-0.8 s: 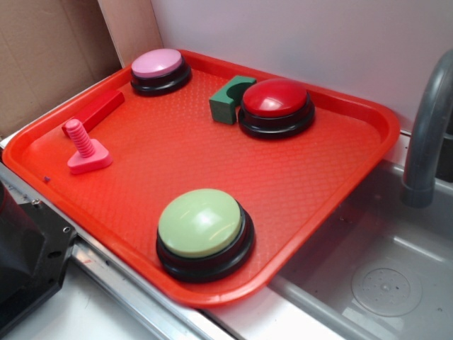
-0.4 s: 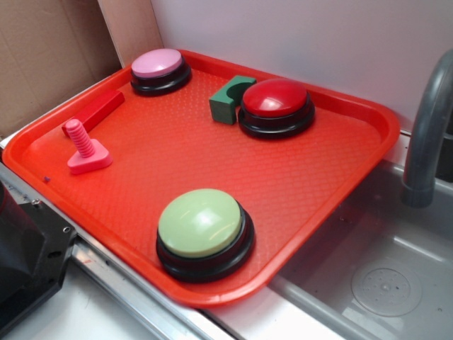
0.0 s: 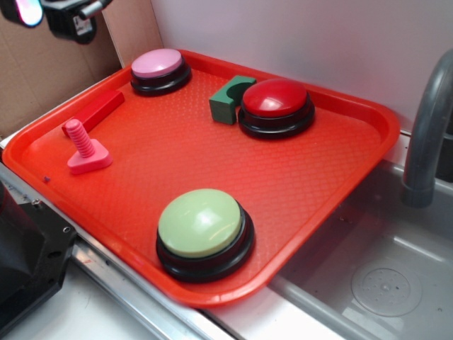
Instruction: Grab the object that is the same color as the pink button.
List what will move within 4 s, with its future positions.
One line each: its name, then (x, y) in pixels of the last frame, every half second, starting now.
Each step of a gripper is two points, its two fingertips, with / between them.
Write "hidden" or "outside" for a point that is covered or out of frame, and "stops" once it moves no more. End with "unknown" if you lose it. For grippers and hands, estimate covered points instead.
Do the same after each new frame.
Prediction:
pink plastic bolt: (88, 151) (88, 151) (88, 151) (88, 151) (88, 151) (82, 143) (71, 70) (83, 18) (103, 9)
robot's right gripper: (41, 28)/(84, 39) (37, 57)/(76, 61) (46, 101)/(83, 104) (70, 129)/(105, 136) (80, 143)/(111, 151) (85, 147)/(104, 152) (70, 69)/(91, 73) (85, 11)/(107, 14) (113, 7)/(132, 14)

